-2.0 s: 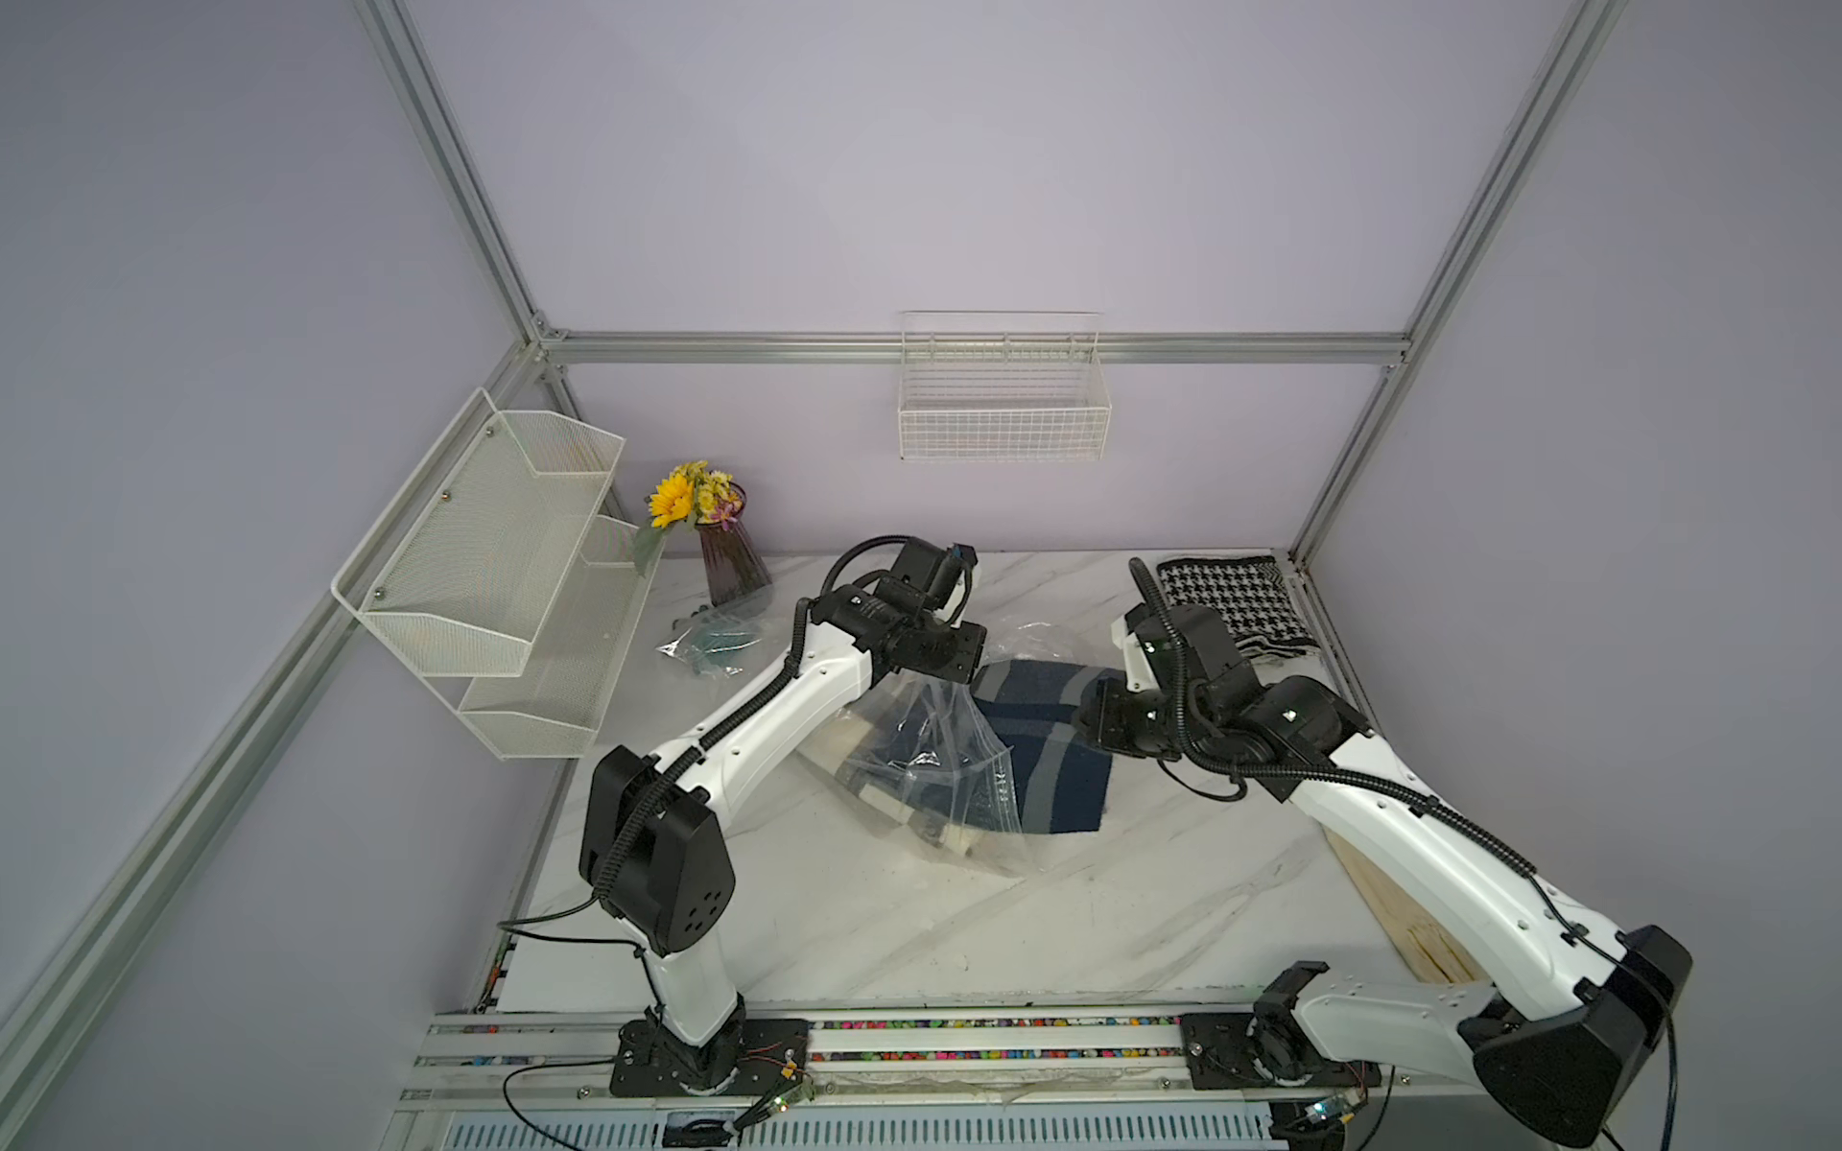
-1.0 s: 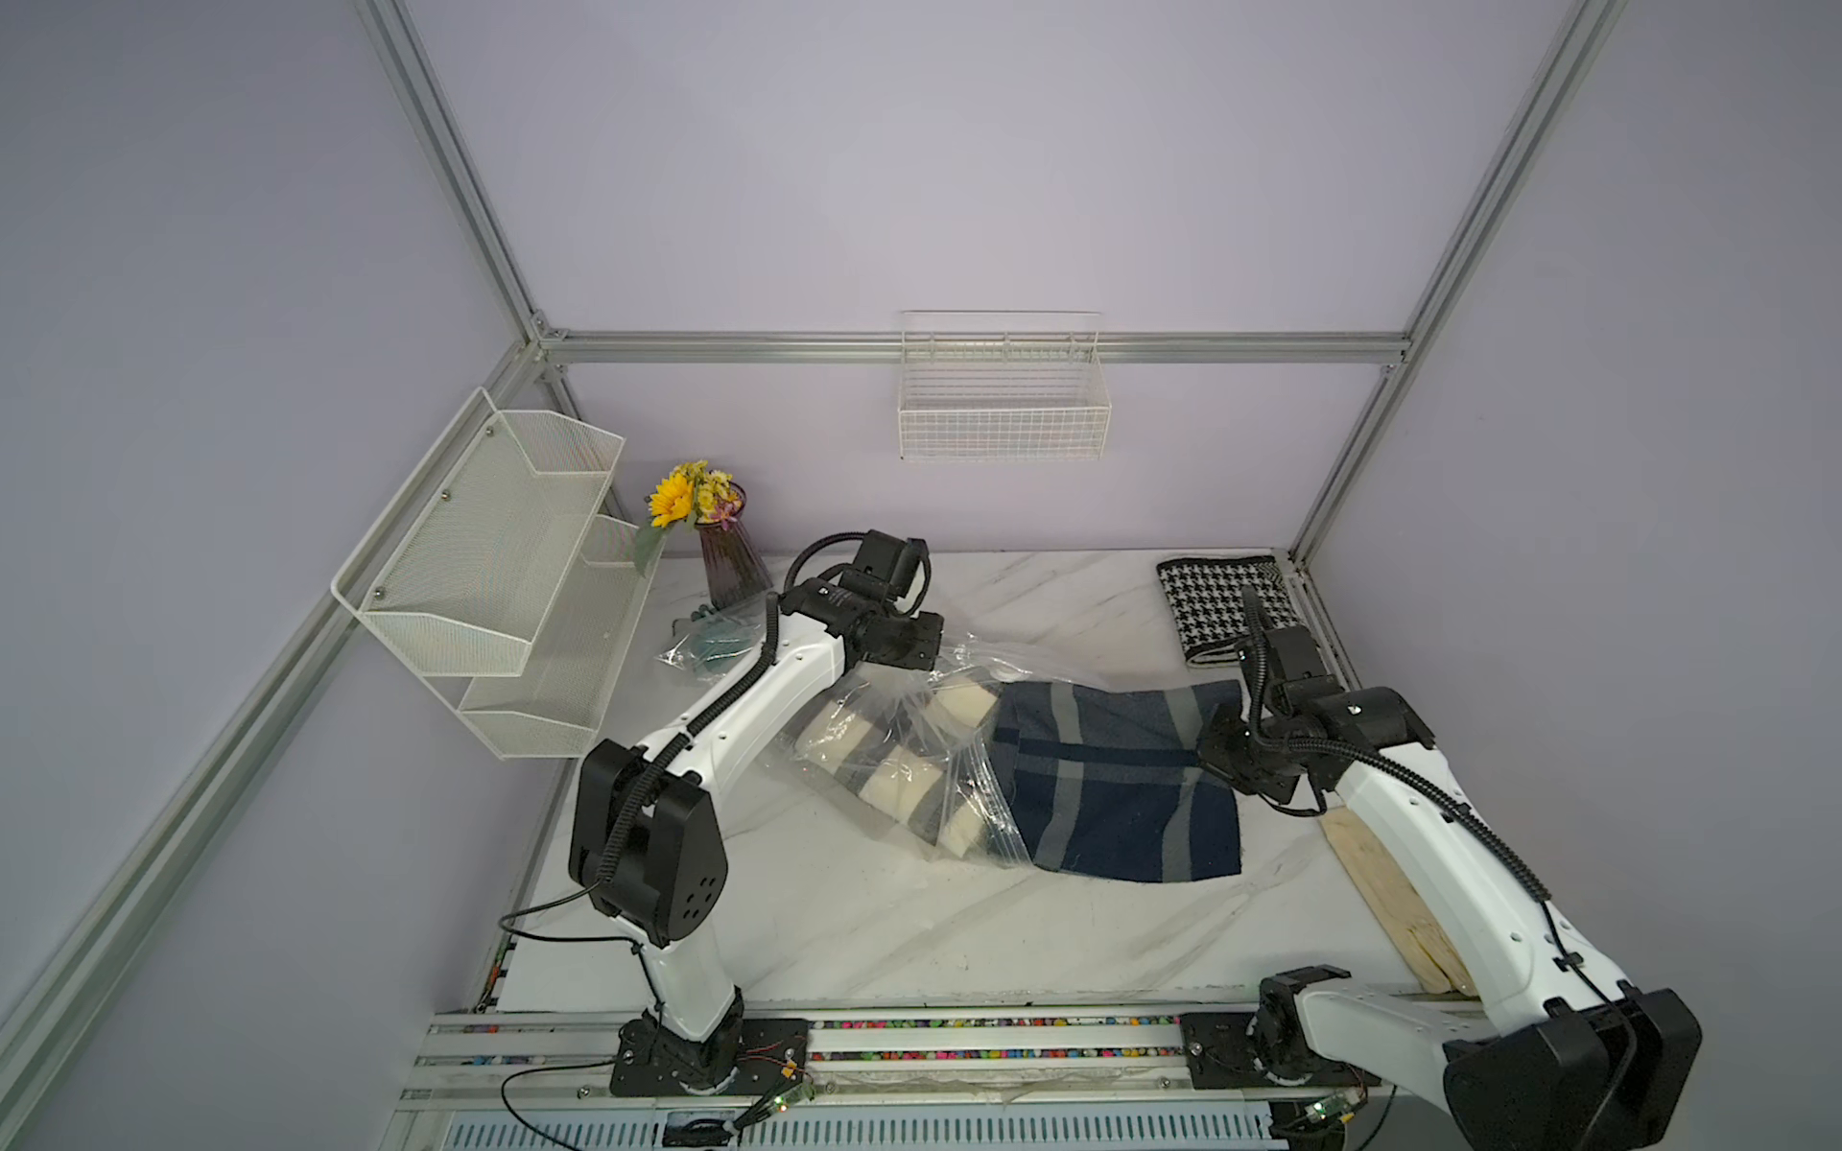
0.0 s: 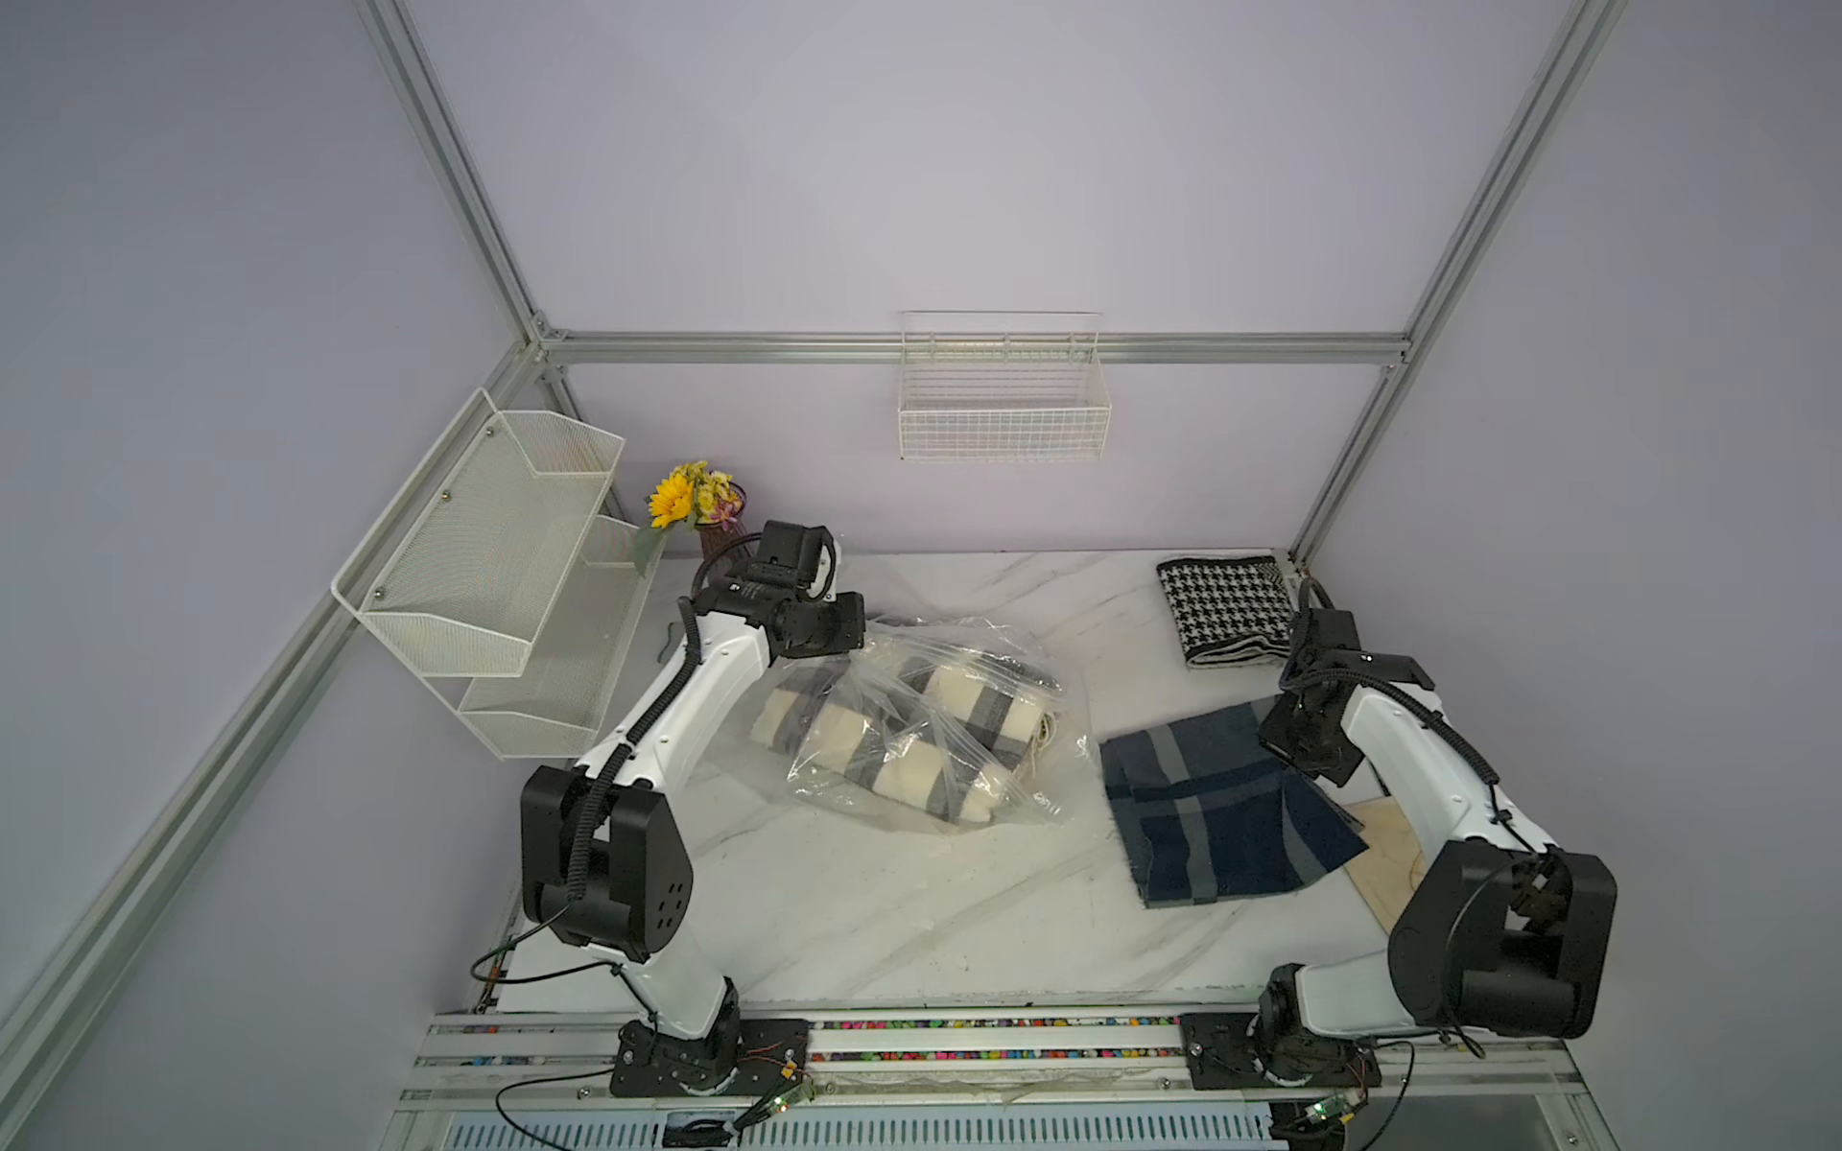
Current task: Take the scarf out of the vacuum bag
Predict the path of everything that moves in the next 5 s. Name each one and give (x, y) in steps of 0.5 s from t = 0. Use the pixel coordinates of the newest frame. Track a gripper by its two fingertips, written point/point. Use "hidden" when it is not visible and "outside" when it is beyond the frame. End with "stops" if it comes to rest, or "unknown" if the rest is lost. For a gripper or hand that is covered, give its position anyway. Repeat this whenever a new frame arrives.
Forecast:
navy plaid scarf: (1220, 800) (1220, 791) (1212, 781) (1229, 764) (1210, 729) (1180, 673) (1188, 631) (1215, 604) (1226, 588) (1224, 589) (1229, 604)
robot's left gripper: (854, 630)/(855, 630) (857, 622)/(858, 622) (860, 621)/(860, 621) (861, 619)/(861, 619) (862, 619)/(863, 619) (863, 619)/(863, 618) (863, 620)/(864, 619) (864, 622)/(864, 621) (864, 623)/(865, 623) (869, 626)/(870, 626) (892, 629)/(893, 629)
robot's right gripper: (1298, 760)/(1304, 764) (1287, 746)/(1293, 750) (1271, 733)/(1276, 738) (1303, 731)/(1307, 736) (1271, 687)/(1276, 691) (1220, 629)/(1224, 634) (1234, 572)/(1239, 576) (1261, 549)/(1267, 553) (1262, 540)/(1268, 543) (1275, 540)/(1281, 543) (1280, 551)/(1308, 568)

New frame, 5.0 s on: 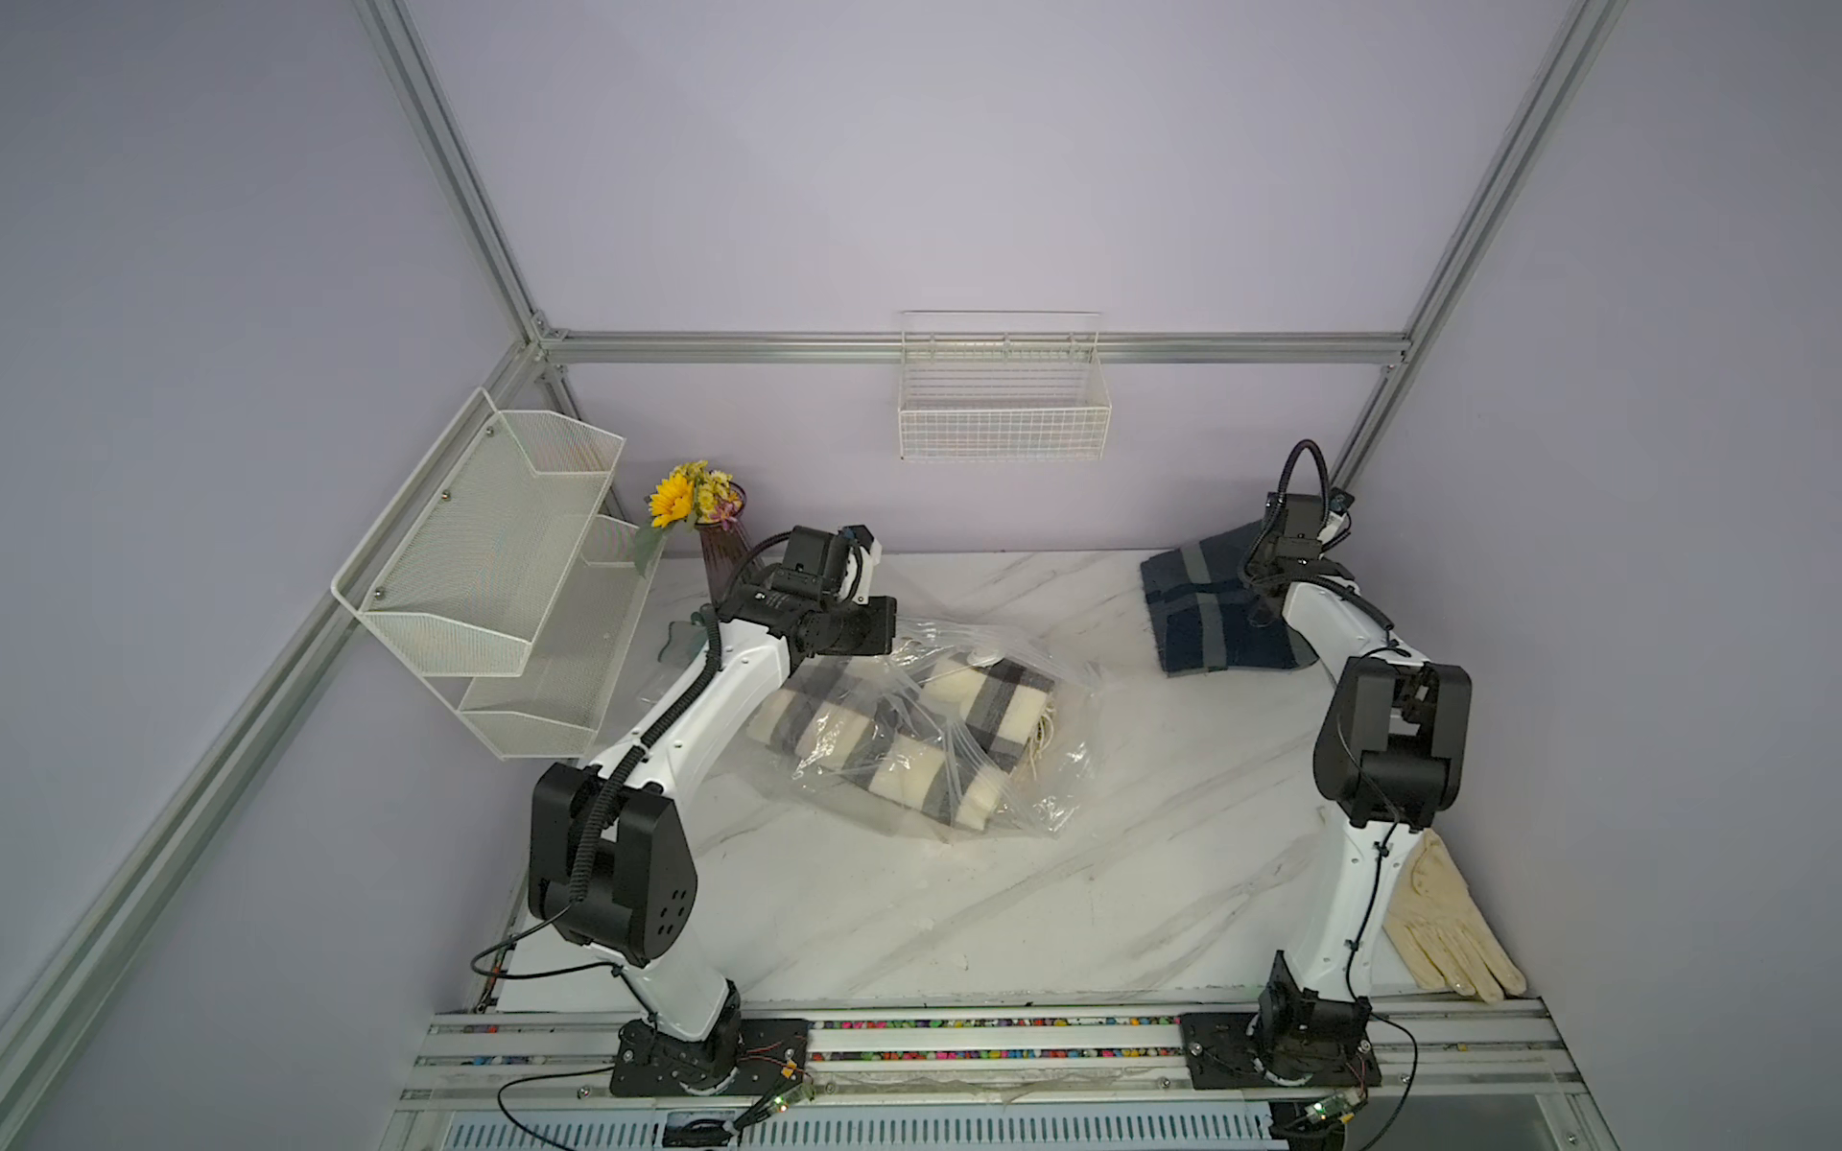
robot's left gripper: (892, 629)/(893, 629) (918, 628)/(919, 628) (943, 657)/(943, 658) (944, 659)/(945, 660) (972, 668)/(973, 669) (969, 698)/(969, 699) (963, 719)/(964, 720) stops
robot's right gripper: (1280, 551)/(1308, 568) (1273, 535)/(1330, 573) (1184, 587)/(1239, 627) (1100, 689)/(1134, 716) (1022, 772)/(1047, 790) (998, 780)/(1022, 798) (979, 780)/(1006, 801) (974, 780)/(997, 800) (967, 735)/(985, 754) (974, 764)/(999, 787) (973, 762)/(985, 773)

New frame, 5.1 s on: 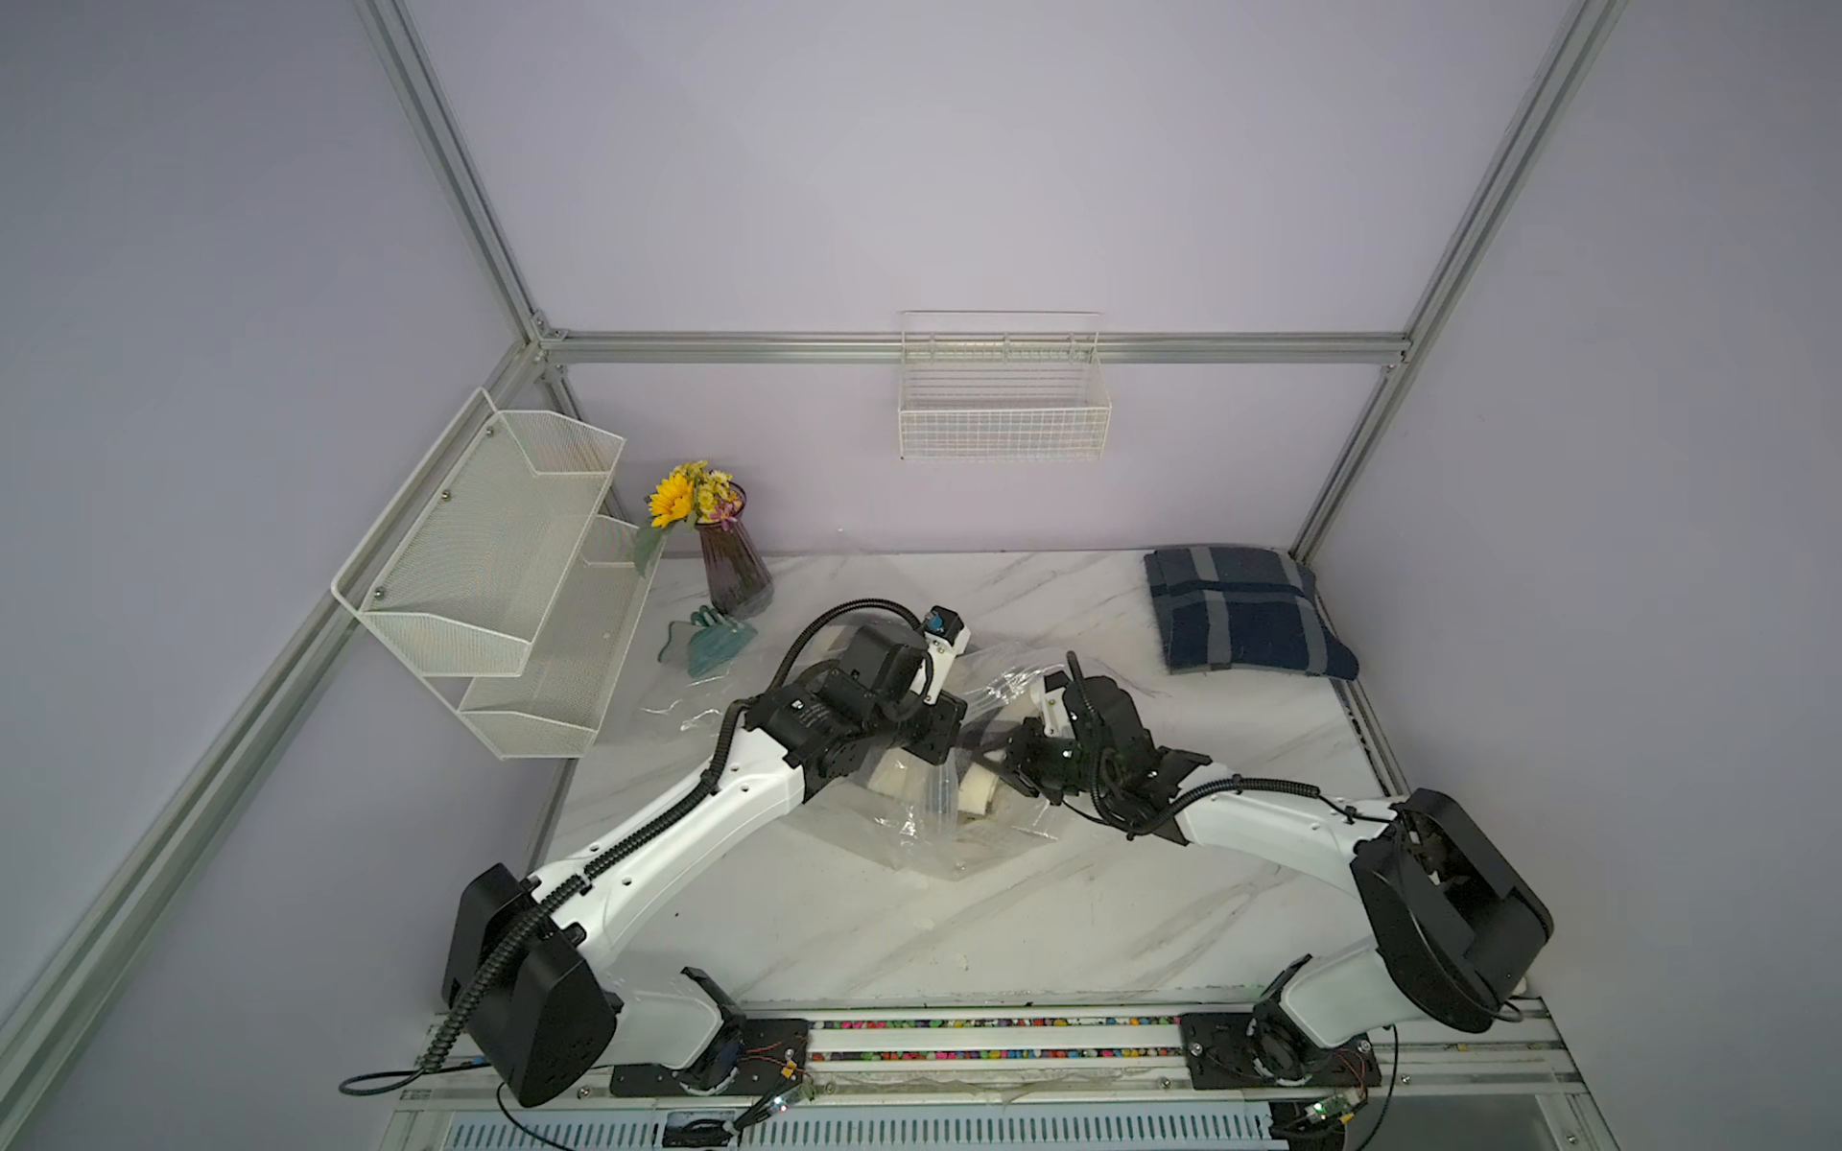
cream and grey checked scarf: (938, 737) (935, 728) (939, 726) (950, 726) (964, 722) (994, 731) (1042, 748) (1067, 746) (1041, 717) (1048, 690) (1106, 662)
brown plaid scarf: hidden (932, 763) (932, 760) (932, 756) (932, 754) (931, 754) (928, 752) (919, 744) (902, 728) (898, 718) (899, 712)
clear plastic vacuum bag: (907, 740) (907, 734) (909, 731) (914, 731) (915, 731) (914, 733) (910, 736) (900, 731) (877, 721) stops
robot's left gripper: (957, 712)/(958, 712) (954, 692)/(955, 693) (949, 671)/(950, 671) (947, 669)/(947, 669) (936, 664)/(937, 664) (935, 673)/(936, 673) (927, 671)/(928, 671) (896, 659)/(896, 659) (841, 648)/(842, 648) stops
robot's right gripper: (973, 757)/(978, 762) (967, 730)/(971, 733) (997, 708)/(1000, 711) (1031, 686)/(1034, 689) (1068, 667)/(1070, 670) (1094, 700)/(1097, 702) (1153, 766)/(1159, 768) (1205, 751)/(1212, 752) (1159, 702)/(1165, 703) (1147, 662)/(1153, 663) (1234, 629)/(1240, 631)

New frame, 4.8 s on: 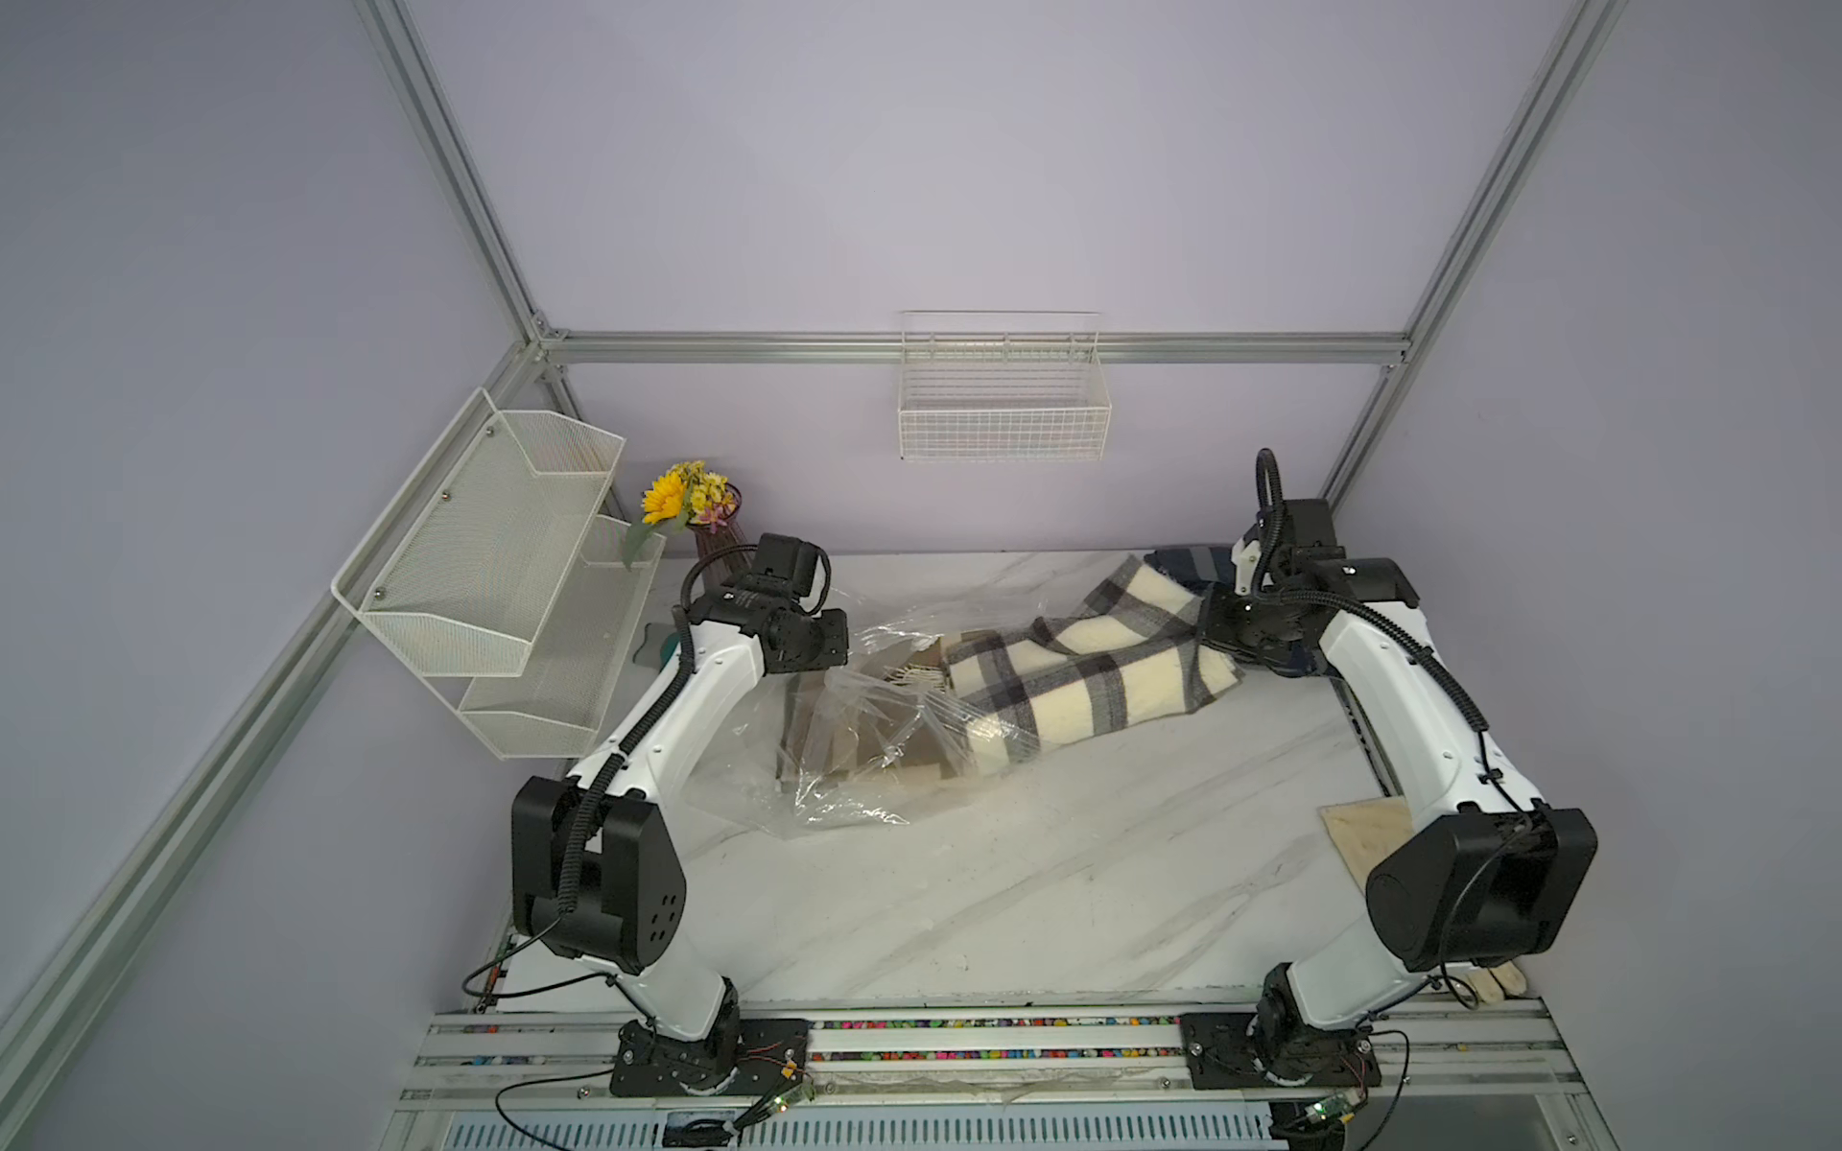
cream and grey checked scarf: (1091, 668) (1128, 653) (1146, 630) (1175, 617) (1157, 596) (1174, 580) (1190, 573) (1214, 575) (1253, 575) (1258, 603) (1256, 615)
robot's right gripper: (1204, 634)/(1210, 636) (1242, 613)/(1248, 616) (1253, 574)/(1258, 577) (1265, 544)/(1268, 548) (1231, 528)/(1233, 532) (1260, 513)/(1262, 517) (1273, 518)/(1274, 523) (1305, 523)/(1305, 529) (1353, 531)/(1352, 536) (1371, 553)/(1366, 573) (1363, 539)/(1353, 605)

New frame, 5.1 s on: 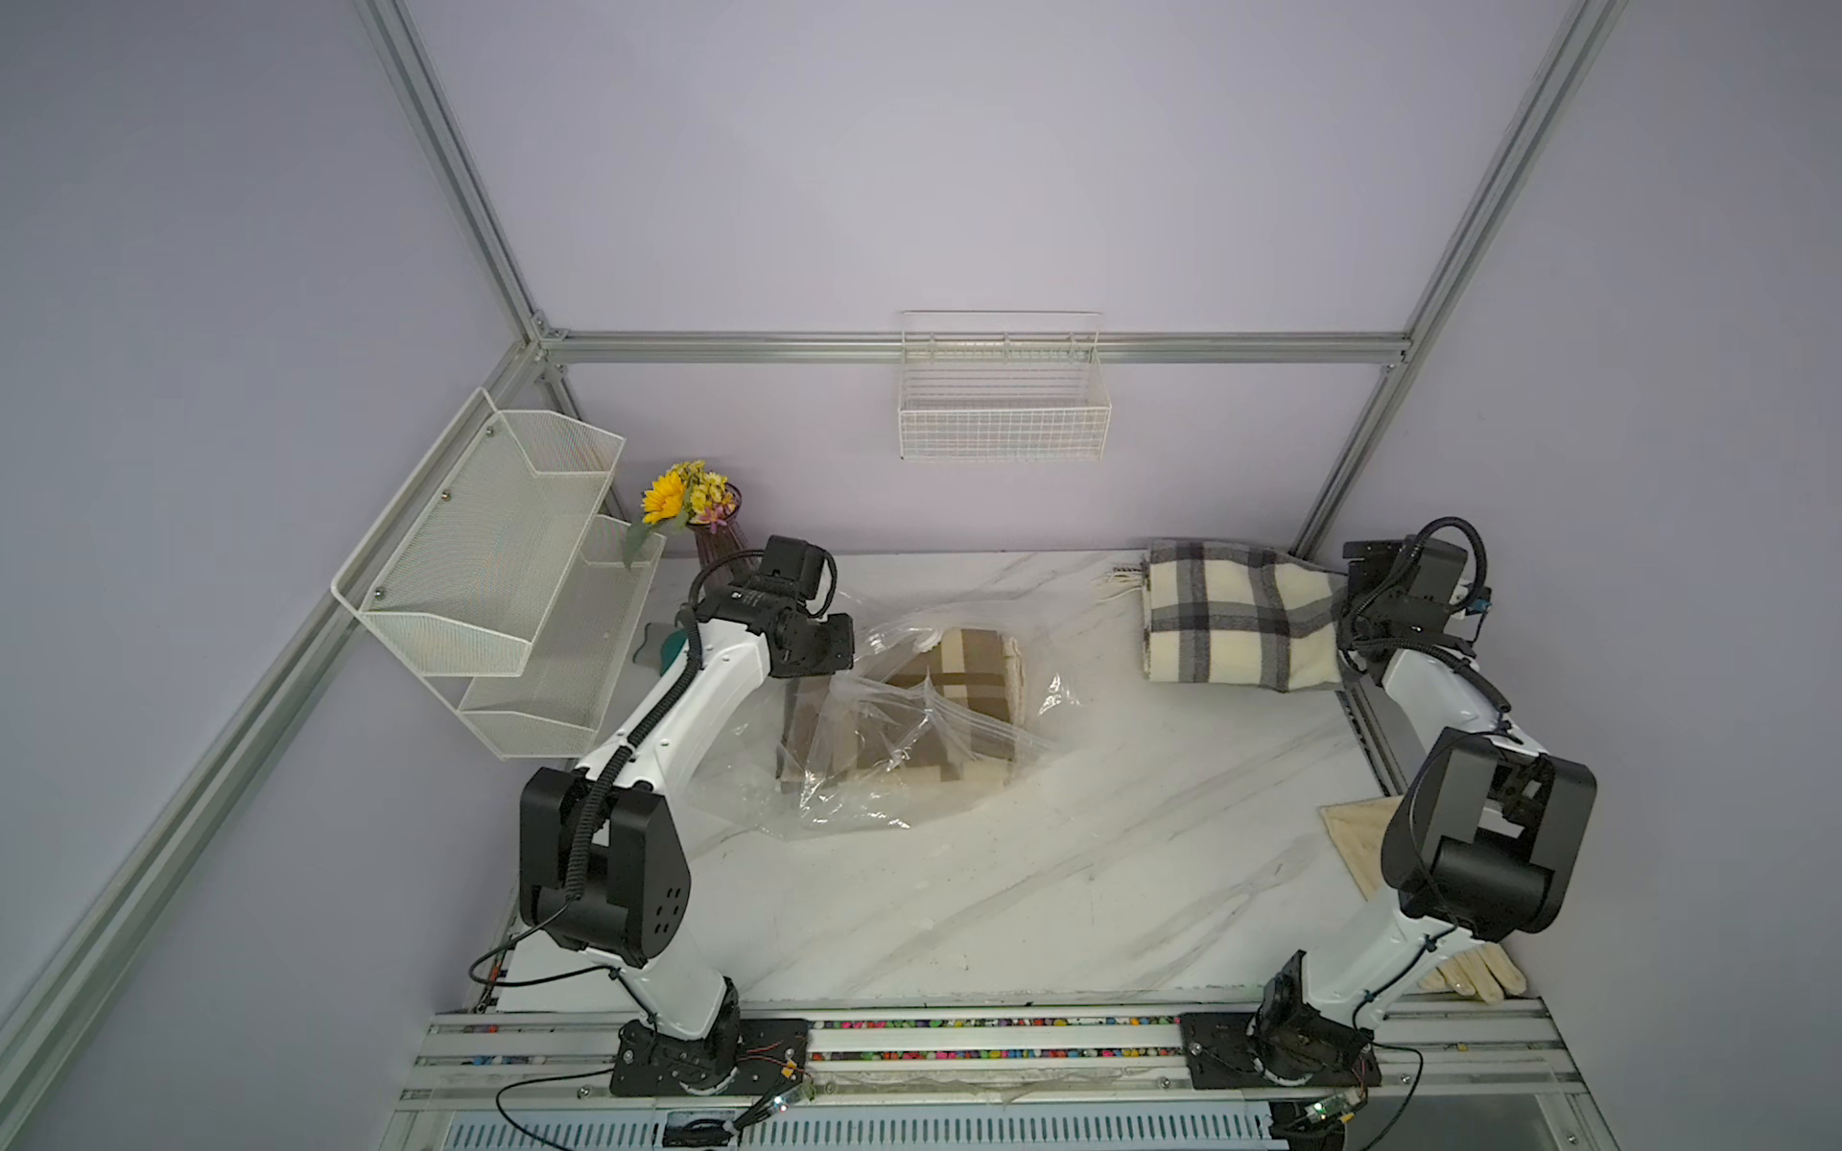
robot's left gripper: (835, 656)/(836, 656) (848, 651)/(849, 651) (853, 651)/(853, 651) (875, 639)/(876, 639) (899, 656)/(899, 656) (904, 673)/(904, 674) (920, 681)/(921, 681) (946, 717)/(946, 718) (945, 745)/(946, 746) (938, 744)/(939, 744) (932, 737)/(933, 737)
robot's right gripper: (1357, 543)/(1352, 609) (1340, 609)/(1347, 674) (1364, 516)/(1376, 584) (1303, 605)/(1316, 663) (1307, 550)/(1323, 611) (1182, 553)/(1202, 605) (1050, 705)/(1077, 741) (1023, 744)/(1051, 778) (988, 758)/(1014, 786) stops

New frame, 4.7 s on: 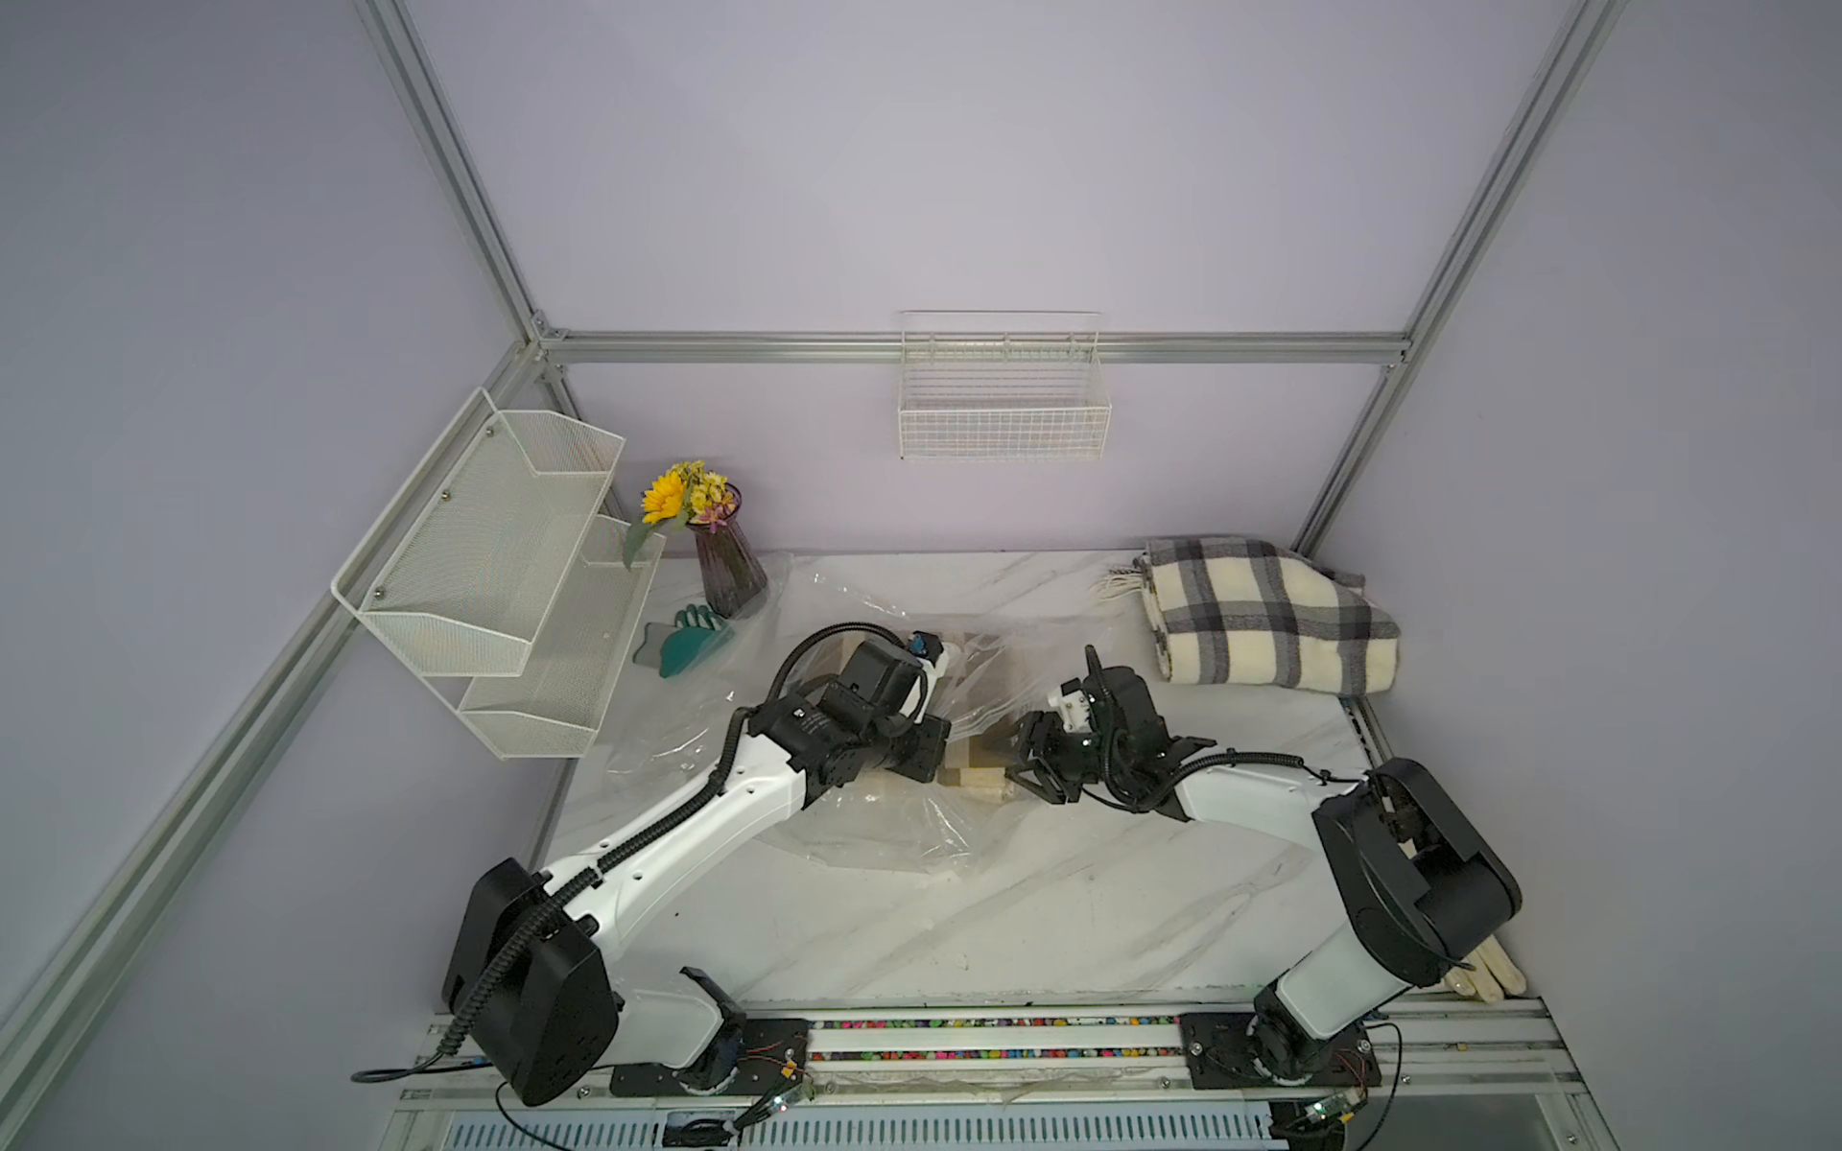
robot's right gripper: (985, 747)/(1006, 775) (983, 749)/(1003, 778) (974, 758)/(991, 782) (971, 745)/(974, 749) (969, 726)/(972, 730) (965, 726)/(978, 742) (961, 723)/(982, 748) (964, 696)/(990, 721) (977, 741)/(1009, 769) (983, 754)/(1014, 783) (980, 757)/(1007, 787)

